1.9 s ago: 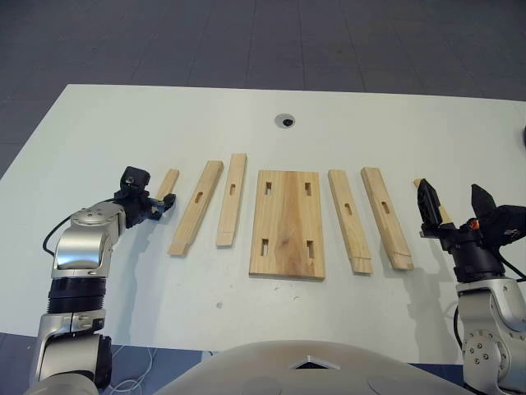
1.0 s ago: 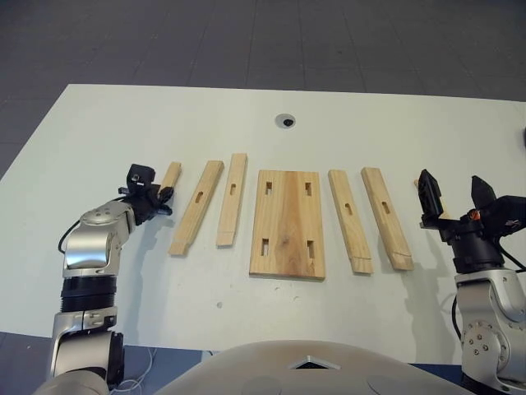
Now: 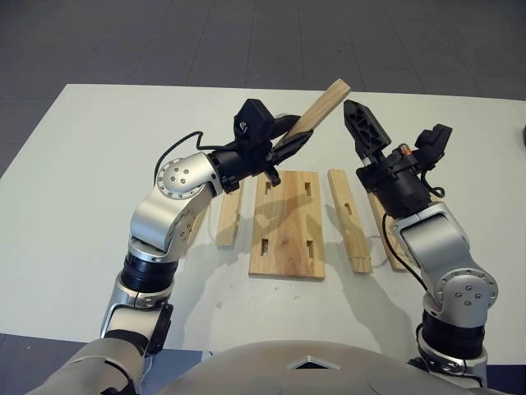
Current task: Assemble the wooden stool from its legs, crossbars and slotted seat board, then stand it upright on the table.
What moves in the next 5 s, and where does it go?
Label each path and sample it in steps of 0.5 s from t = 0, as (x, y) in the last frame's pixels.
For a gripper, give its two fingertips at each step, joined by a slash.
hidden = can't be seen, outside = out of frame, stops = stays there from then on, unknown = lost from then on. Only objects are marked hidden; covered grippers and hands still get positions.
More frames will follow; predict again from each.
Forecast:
short wooden crossbar: (309, 118) (315, 127) (332, 137) (364, 148) (396, 158) (380, 182) (373, 190) (371, 189) (375, 191) (381, 193) (387, 196)
slotted wooden leg: (350, 220) (350, 220) (350, 220) (350, 220) (350, 220) (350, 220) (350, 220) (350, 220) (356, 221) (362, 223) (369, 225)
left gripper: (300, 117)/(313, 131) (306, 125)/(318, 141) (290, 120)/(309, 137) (241, 99)/(279, 113) (192, 77)/(250, 89) (188, 88)/(249, 100) (196, 93)/(256, 109) (201, 95)/(260, 112) (201, 97)/(261, 115) (201, 99)/(261, 118) (201, 101)/(261, 120)
right gripper: (346, 100)/(358, 143) (329, 108)/(338, 133) (333, 116)/(339, 130) (368, 125)/(374, 135) (403, 135)/(409, 140) (384, 162)/(392, 166) (375, 170)/(383, 175) (373, 169)/(380, 174) (377, 172)/(387, 177) (382, 175)/(396, 181) (388, 179)/(405, 184)

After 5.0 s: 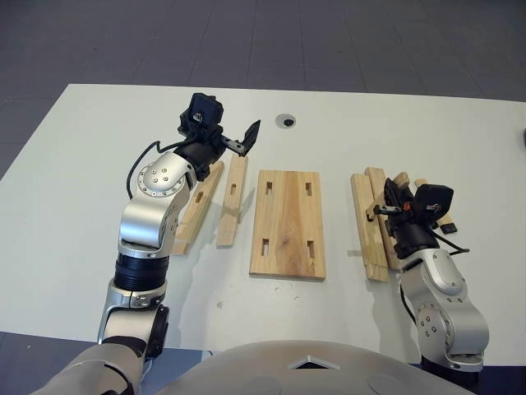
left gripper: (201, 101)/(261, 120) (203, 103)/(262, 123) (207, 104)/(266, 123) (208, 104)/(266, 123) (209, 104)/(267, 123) (209, 104)/(267, 123) (210, 106)/(268, 126) (211, 109)/(269, 128) (210, 109)/(267, 128) (216, 109)/(272, 129) (222, 110)/(278, 131)
right gripper: (388, 179)/(405, 184) (432, 105)/(456, 109) (409, 98)/(433, 102) (406, 100)/(416, 103) (396, 111)/(403, 113) (391, 118)/(398, 119) (414, 95)/(421, 97) (444, 66)/(450, 68) (411, 87)/(417, 90) (414, 93)/(420, 95) (417, 99)/(423, 101)

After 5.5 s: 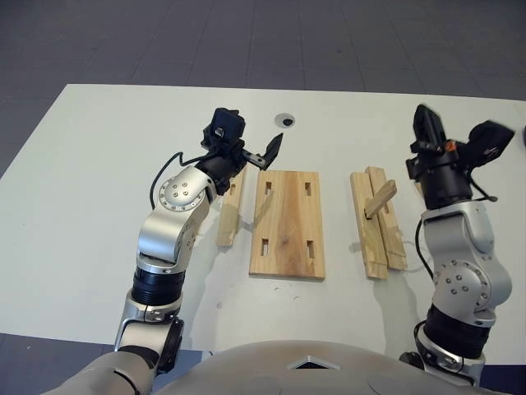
short wooden crossbar: (381, 199) (381, 199) (369, 201) (323, 209) (320, 211) (319, 211) (320, 214) (334, 182) (357, 103) (351, 107) (333, 144)
slotted wooden leg: (369, 224) (369, 224) (366, 223) (354, 221) (352, 221) (352, 221) (353, 221) (365, 189) (359, 120) (344, 111) (330, 132)
left gripper: (228, 111)/(283, 133) (223, 109)/(279, 131) (223, 109)/(279, 130) (224, 107)/(281, 128) (229, 112)/(284, 135) (230, 113)/(284, 136) (228, 112)/(282, 135) (240, 102)/(290, 120) (305, 63)/(331, 60) (341, 61)/(356, 45) (351, 71)/(360, 56)
right gripper: (420, 105)/(426, 107) (425, 77)/(431, 79) (404, 107)/(411, 109) (370, 185)/(377, 186) (349, 187)/(362, 187) (340, 213)/(365, 214) (349, 232)/(369, 232) (361, 206)/(379, 207) (356, 155)/(366, 163) (345, 154)/(352, 163) (335, 178)/(343, 185)

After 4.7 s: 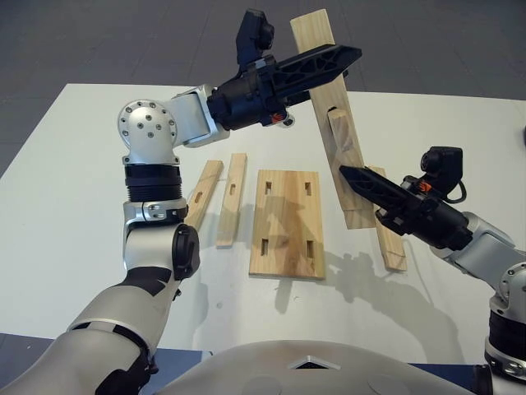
short wooden crossbar: (341, 130) (328, 154) (324, 148) (319, 114) (279, 134) (278, 133) (284, 130) (288, 129) (297, 137) (305, 146) (290, 172)
slotted wooden leg: (336, 123) (326, 138) (317, 134) (291, 111) (237, 106) (236, 107) (241, 106) (247, 103) (257, 109) (267, 115) (259, 136)
slotted wooden seat board: (288, 224) (288, 224) (288, 224) (288, 224) (286, 224) (275, 224) stops
left gripper: (348, 71)/(362, 52) (353, 71)/(358, 59) (342, 70)/(346, 62) (303, 48)/(311, 45) (242, 55)/(255, 58) (240, 54)/(252, 56) (244, 53)/(257, 54) (250, 51)/(263, 53) (263, 59)/(276, 60) (277, 66)/(289, 68) (274, 89)/(285, 93)
right gripper: (339, 167)/(347, 175) (333, 185)/(340, 191) (327, 183)/(337, 187) (332, 177)/(352, 172) (330, 220)/(363, 207) (303, 240)/(335, 214) (290, 220)/(317, 191) (291, 223)/(313, 194) (298, 206)/(322, 182) (305, 189)/(331, 170) (329, 189)/(359, 176)

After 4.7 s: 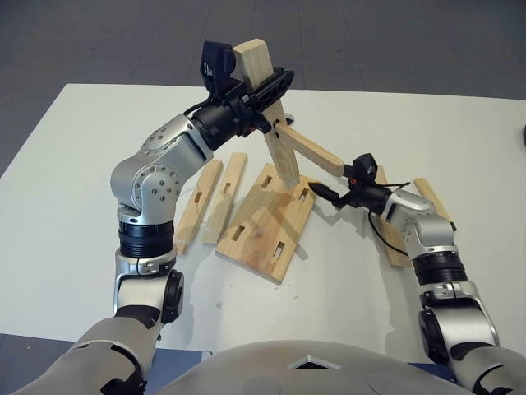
short wooden crossbar: (308, 149) (277, 188) (246, 227) (226, 252) (250, 221) (275, 190) (279, 123) (292, 144) (288, 151) (288, 160) (277, 164)
slotted wooden leg: (271, 118) (251, 148) (230, 178) (216, 198) (229, 181) (242, 164) (246, 110) (262, 129) (261, 131) (260, 138) (253, 139)
slotted wooden seat board: (270, 221) (275, 223) (279, 225) (285, 224) (294, 210) (304, 197) (308, 192) (308, 192) (308, 192) (307, 191) (304, 191)
left gripper: (282, 69)/(294, 72) (269, 102)/(278, 107) (255, 135)/(262, 142) (246, 157)/(251, 165) (251, 137)/(259, 144) (256, 118)/(267, 122) (252, 47)/(263, 46) (271, 78)/(282, 80) (272, 81)/(283, 86) (271, 91)/(280, 96) (253, 48)/(263, 50)
right gripper: (308, 183)/(334, 165) (343, 194)/(376, 184) (379, 204)/(418, 202) (405, 212)/(449, 215) (394, 208)/(436, 208) (383, 204)/(424, 201) (367, 200)/(407, 197) (360, 202)/(398, 200) (358, 198)/(395, 195) (361, 198)/(398, 194) (359, 202)/(396, 199)

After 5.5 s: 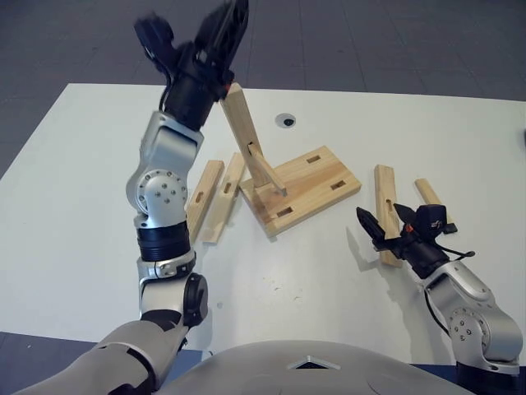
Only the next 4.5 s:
short wooden crossbar: (266, 169) (266, 169) (266, 169) (266, 169) (268, 170) (268, 170) (297, 184) (319, 193) (325, 193) (325, 193)
slotted wooden leg: (246, 139) (244, 139) (244, 139) (244, 139) (245, 141) (244, 140) (258, 162) (270, 177) (275, 179) (275, 179)
left gripper: (234, 1)/(245, 0) (249, 0)/(262, 0) (254, 0)/(266, 0) (264, 13)/(274, 14) (269, 18)/(279, 19) (197, 0)/(210, 0) (241, 78)/(252, 80) (269, 125)/(279, 129) (209, 132)/(223, 137) (173, 163)/(197, 175)
right gripper: (357, 207)/(394, 203) (352, 210)/(389, 207) (351, 210)/(387, 207) (351, 210)/(388, 207) (352, 210)/(388, 207) (345, 214)/(381, 211) (351, 212)/(388, 209) (356, 210)/(394, 208) (364, 216)/(403, 215) (368, 222)/(408, 222)

